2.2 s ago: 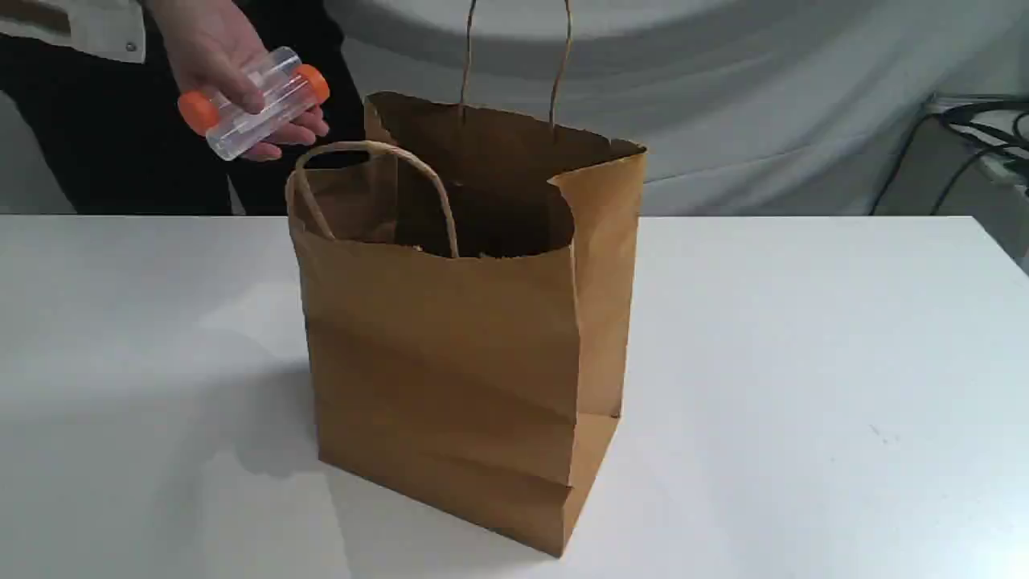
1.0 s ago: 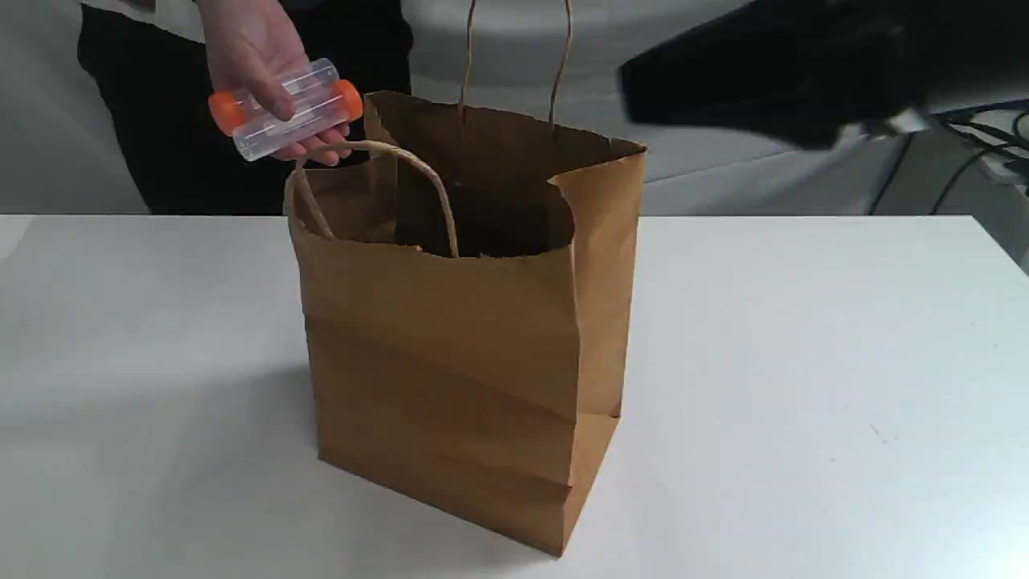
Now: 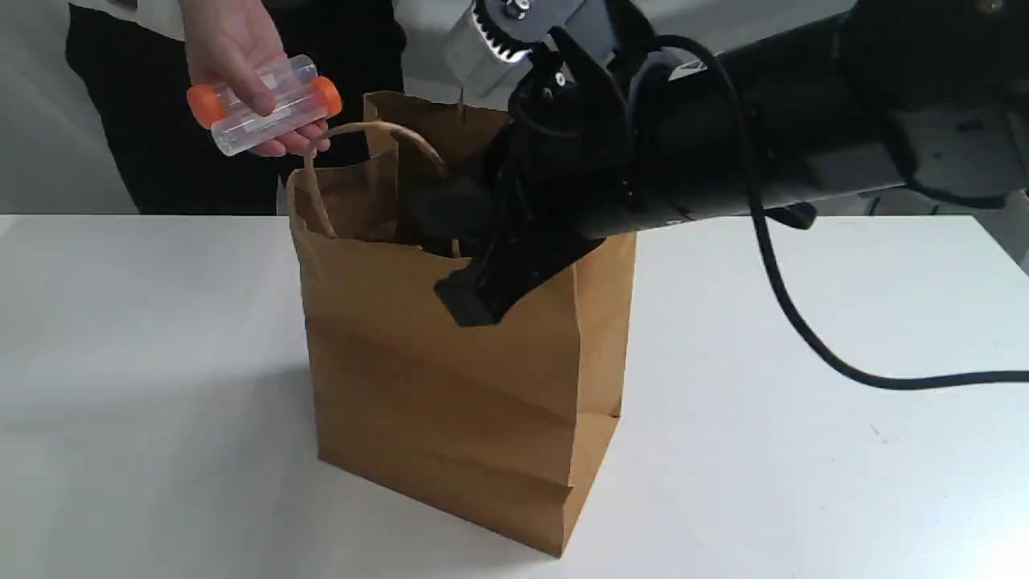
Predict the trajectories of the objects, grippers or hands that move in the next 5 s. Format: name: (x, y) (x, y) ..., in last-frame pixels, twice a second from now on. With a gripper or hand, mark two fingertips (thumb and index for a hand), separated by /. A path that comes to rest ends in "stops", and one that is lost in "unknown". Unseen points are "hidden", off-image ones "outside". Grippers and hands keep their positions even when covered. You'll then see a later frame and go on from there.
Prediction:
brown paper bag: (466, 322) (466, 323) (466, 324) (465, 326) (463, 328) (460, 330) (461, 328) (457, 347) (532, 283) (564, 264) (567, 275)
clear tube with orange cap: (252, 88) (251, 90) (250, 92) (250, 93) (253, 93) (256, 93) (259, 93) (262, 95) (291, 55) hidden hidden
clear tube with orange cap: (276, 116) (276, 118) (275, 121) (276, 122) (280, 122) (283, 122) (284, 122) (288, 124) (320, 80) hidden hidden
left gripper: outside outside outside (204, 46)/(211, 24) (295, 79)/(304, 58) (386, 113)/(397, 93) (416, 133)/(431, 112) (402, 151)/(415, 132) (365, 176)/(376, 155) (351, 188)/(361, 166) (353, 191)/(362, 169)
right gripper: (413, 219)/(418, 196) (414, 239)/(418, 218) (414, 258)/(418, 241) (414, 271)/(418, 255) (413, 274)/(417, 256) (412, 277)/(416, 257) (413, 277)/(417, 257) (383, 193)/(388, 174) outside outside outside
hand on the left: (267, 109)/(326, 127) (265, 112)/(325, 128) (263, 116)/(324, 130) (263, 117)/(324, 130) (267, 116)/(327, 128) (270, 116)/(330, 127) (274, 119)/(332, 130) (276, 122)/(330, 142) (306, 98)/(349, 86) (338, 75)/(375, 56) (371, 53)/(404, 42)

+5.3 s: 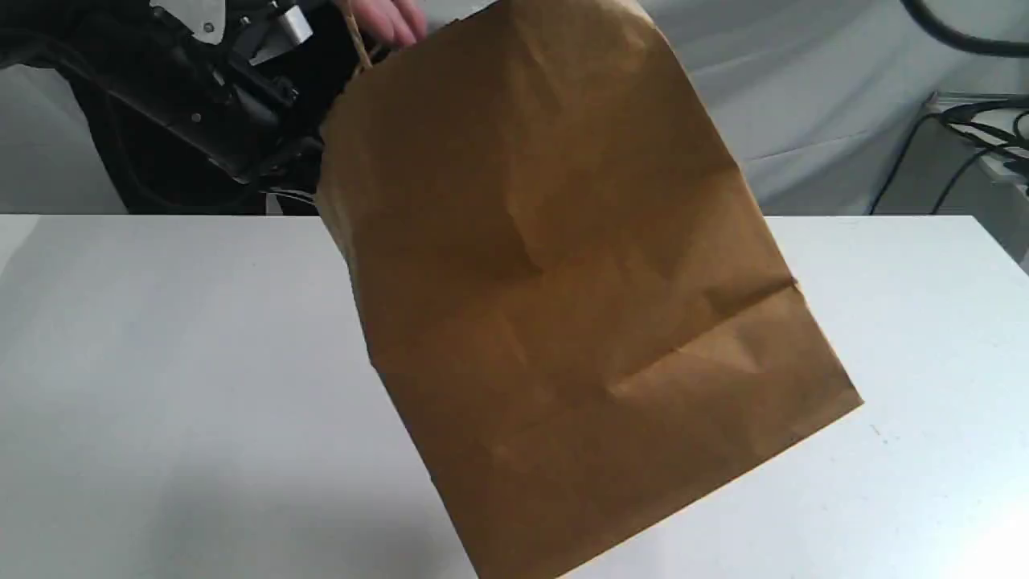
brown paper bag: (569, 281) (559, 286) (495, 298) (515, 344) (535, 391) (549, 415) (564, 442) (571, 461) (581, 474) (608, 501) (625, 514)
left gripper: (354, 193)/(363, 170) (350, 190)/(360, 167) (334, 113)/(346, 97) (355, 119)/(367, 101) (376, 125)/(389, 105) (384, 132)/(397, 111) (380, 134)/(394, 112) (362, 83)/(378, 59) (345, 45)/(360, 19) stops
right gripper: outside outside (498, 45)/(498, 19) (508, 117)/(508, 94) (517, 190)/(517, 169) (501, 232)/(502, 214) (498, 268)/(498, 251) (515, 344)/(516, 327) (554, 413)/(555, 395) (623, 466)/(625, 446) (665, 478)/(667, 458)
hand on the left: (391, 40)/(421, 34) (306, 93)/(339, 87) (58, 84)/(35, 93) outside outside outside outside outside outside outside outside

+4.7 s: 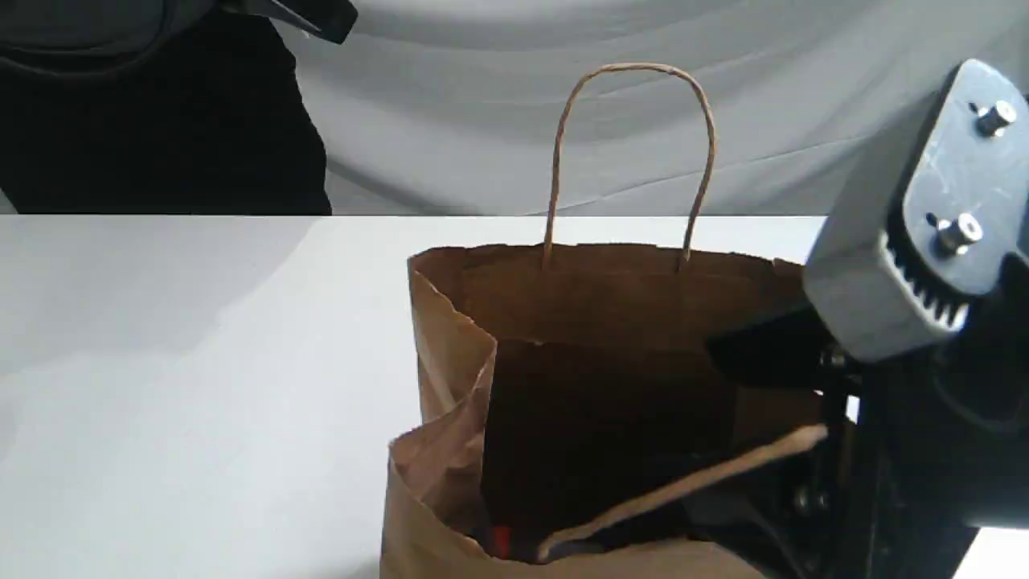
brown paper bag: (619, 511) (629, 515) (640, 519) (648, 523) stops
clear tube with orange cap: (550, 548) (553, 556) (557, 565) stops
right gripper: (651, 487)/(653, 466) (675, 472)/(676, 452) (698, 456)/(699, 438) (726, 444)/(726, 427) (773, 444)/(771, 429) (820, 444)/(817, 431) outside outside outside outside outside

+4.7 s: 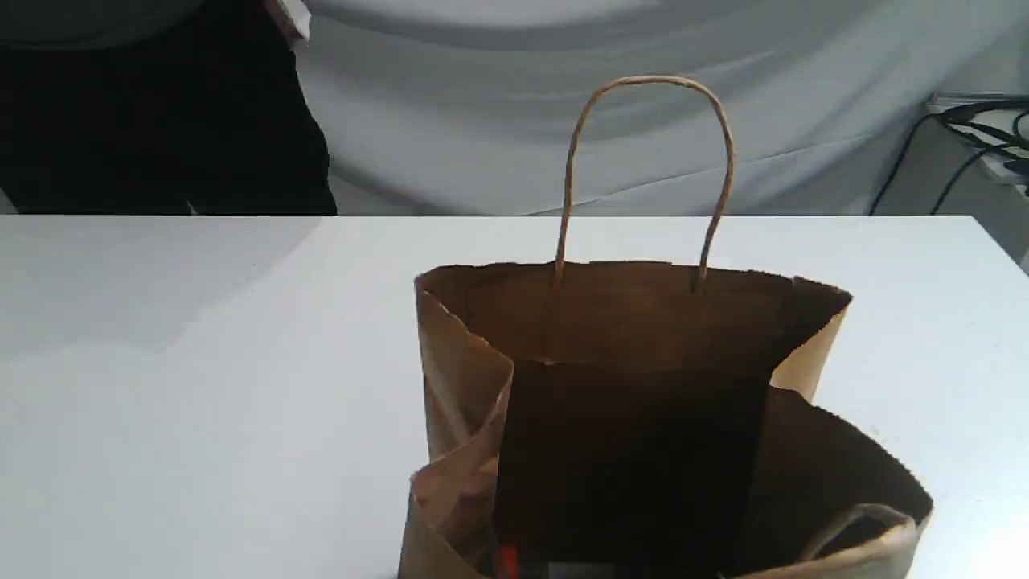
hand on the right: (280, 23)/(293, 45) (286, 61)/(296, 90) outside outside outside outside outside outside outside outside outside

